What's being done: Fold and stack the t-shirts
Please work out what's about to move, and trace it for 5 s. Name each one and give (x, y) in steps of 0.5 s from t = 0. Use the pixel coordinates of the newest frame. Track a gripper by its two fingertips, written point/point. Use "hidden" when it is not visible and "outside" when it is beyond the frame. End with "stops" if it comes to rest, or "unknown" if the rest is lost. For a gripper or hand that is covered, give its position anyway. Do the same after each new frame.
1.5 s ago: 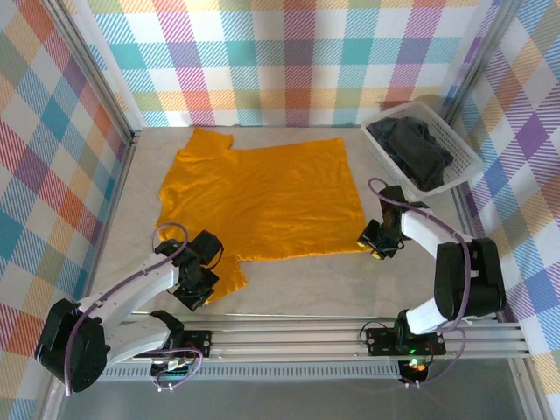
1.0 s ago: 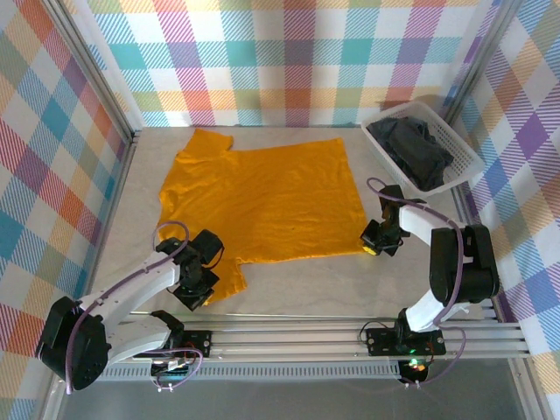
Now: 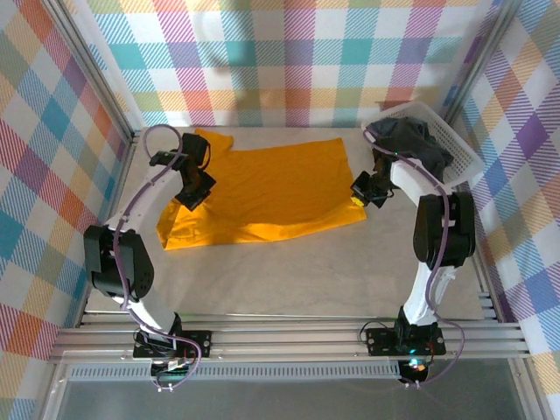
orange t-shirt: (255, 192) (255, 190) (255, 189) (255, 188) (255, 188) (255, 188) (255, 188) (257, 205) (257, 217) stops
robot's left gripper: (200, 198)/(201, 198) (196, 187)/(197, 187) (193, 187)/(193, 187) (191, 185)/(192, 184) (203, 180)/(203, 180) (180, 191)/(193, 177) (193, 225)/(197, 219) (185, 252)/(189, 247) (211, 206)/(216, 202) (220, 221)/(226, 219) (218, 220)/(223, 218)
robot's right gripper: (355, 201)/(355, 201) (356, 195)/(356, 195) (356, 191)/(356, 191) (355, 195)/(355, 195) (353, 196)/(355, 198) (347, 190)/(359, 199) (336, 202)/(344, 206) (341, 231)/(350, 236) (328, 209)/(339, 214) (314, 201)/(324, 207) (313, 200)/(323, 206)

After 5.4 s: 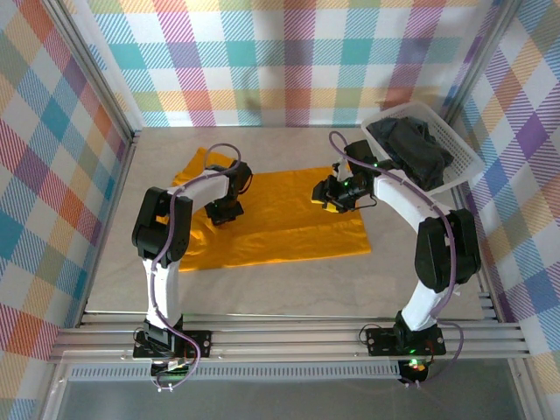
orange t-shirt: (257, 217) (257, 217) (257, 217) (257, 217) (257, 217) (257, 217) (257, 217) (258, 217) (258, 229) (257, 238) (256, 241)
robot's left gripper: (218, 222)/(222, 221) (219, 221)/(220, 221) (222, 216)/(222, 216) (227, 215)/(227, 215) (235, 214)/(235, 213) (239, 215)/(239, 215) (208, 221)/(216, 216) (200, 246)/(204, 244) (196, 261)/(200, 258) (194, 271)/(200, 268) (195, 170)/(204, 163)
robot's right gripper: (313, 201)/(323, 206) (313, 201)/(323, 207) (312, 202)/(322, 207) (312, 201)/(321, 207) (312, 204)/(322, 210) (312, 207)/(322, 213) (326, 228)/(336, 233) (336, 241)/(347, 245) (341, 263)/(353, 267) (343, 276)/(356, 280) (329, 189)/(340, 196)

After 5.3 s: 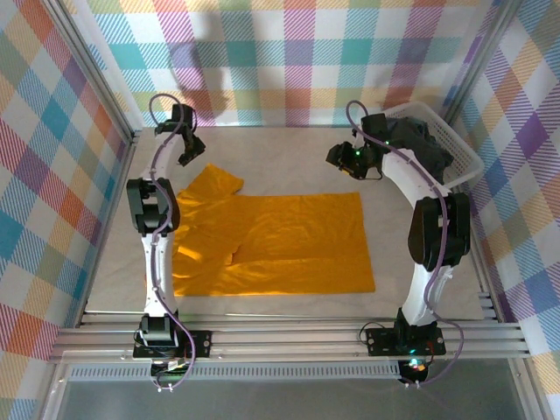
orange t-shirt: (256, 241) (256, 241) (256, 241) (256, 240) (256, 240) (256, 241) (258, 248) (260, 257) (261, 261) stops
robot's left gripper: (187, 159)/(196, 153) (204, 164)/(214, 159) (206, 168)/(208, 167) (210, 167)/(210, 167) (214, 160)/(214, 160) (213, 167)/(213, 167) (195, 194)/(195, 194) (172, 240)/(173, 240) (171, 262)/(172, 261) (168, 261)/(168, 261) (175, 265)/(176, 265)
robot's right gripper: (328, 161)/(339, 168) (329, 165)/(340, 172) (330, 166)/(340, 173) (349, 184)/(359, 190) (355, 191)/(361, 195) (357, 194)/(357, 194) (356, 190)/(356, 190) (364, 225)/(364, 225) (366, 241)/(366, 241) (369, 243)/(369, 243) (367, 249)/(373, 251)

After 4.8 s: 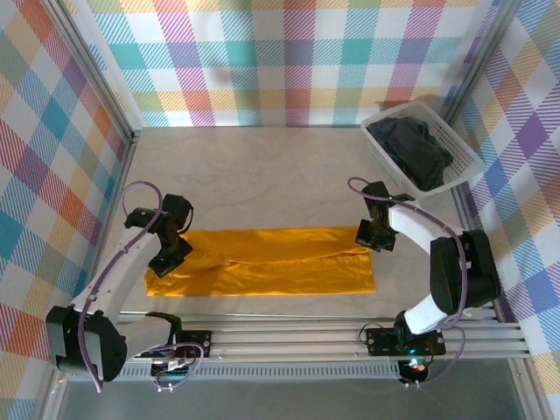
orange t-shirt: (261, 262) (261, 262) (261, 262) (261, 262) (260, 260) (261, 255) (267, 236) (271, 225) stops
robot's left gripper: (171, 266)/(172, 265) (178, 267)/(179, 267) (177, 267)/(178, 267) (186, 274)/(186, 274) (181, 244)/(191, 237) (167, 236)/(173, 230) (172, 208)/(179, 201) (218, 213)/(229, 204) (225, 229)/(237, 222) (237, 230)/(243, 226) (251, 241)/(256, 239)
robot's right gripper: (369, 247)/(369, 247) (367, 246)/(375, 249) (364, 247)/(364, 247) (368, 254)/(368, 254) (337, 241)/(340, 242) (333, 229)/(336, 230) (337, 197)/(342, 199) (316, 181)/(328, 186) (313, 191)/(324, 197) stops

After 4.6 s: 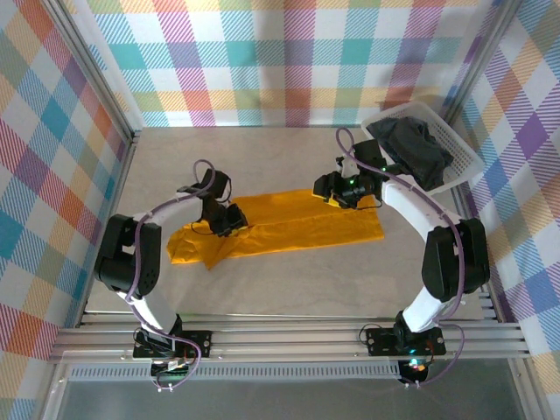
robot's left gripper: (240, 230)/(245, 227) (255, 244)/(259, 241) (219, 232)/(226, 226) (194, 248)/(201, 242) (196, 249)/(203, 244) (198, 244)/(199, 243) (195, 232)/(195, 232) (189, 223)/(190, 223) (175, 223)/(186, 217) (201, 233)/(205, 229) (209, 215)/(211, 213)
robot's right gripper: (314, 193)/(324, 199) (314, 196)/(325, 202) (313, 203)/(323, 209) (302, 208)/(312, 213) (302, 208)/(311, 213) (302, 208)/(311, 213) (302, 208)/(311, 213) (302, 207)/(311, 212) (313, 206)/(323, 211) (345, 193)/(352, 195) (348, 215)/(356, 217)

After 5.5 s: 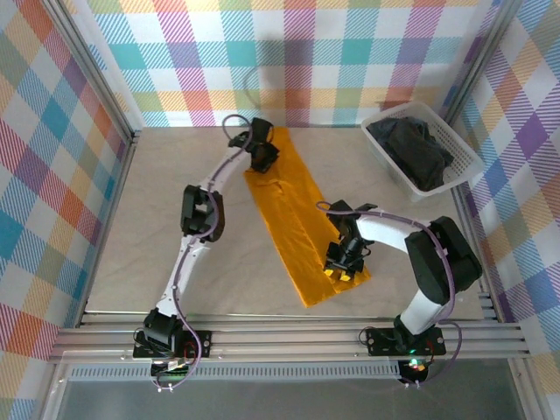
orange t-shirt: (302, 219) (307, 214) (307, 214) (307, 214) (306, 213) (304, 210) (303, 208) (301, 201) (300, 191) stops
robot's left gripper: (271, 164)/(273, 160) (294, 154)/(300, 143) (264, 215)/(275, 206) (272, 294)/(284, 287) (274, 295)/(284, 290) (282, 296)/(286, 294) (282, 298)/(282, 298) (278, 222)/(278, 222) (275, 196)/(275, 196) (261, 206)/(272, 193) (275, 249)/(284, 234)
robot's right gripper: (330, 274)/(340, 278) (309, 263)/(320, 270) (343, 254)/(356, 263) (340, 275)/(352, 282) (340, 286)/(352, 291) (342, 290)/(346, 291) (342, 286)/(342, 286) (332, 217)/(332, 217) (327, 192)/(327, 192) (328, 183)/(339, 192) (334, 228)/(345, 238)

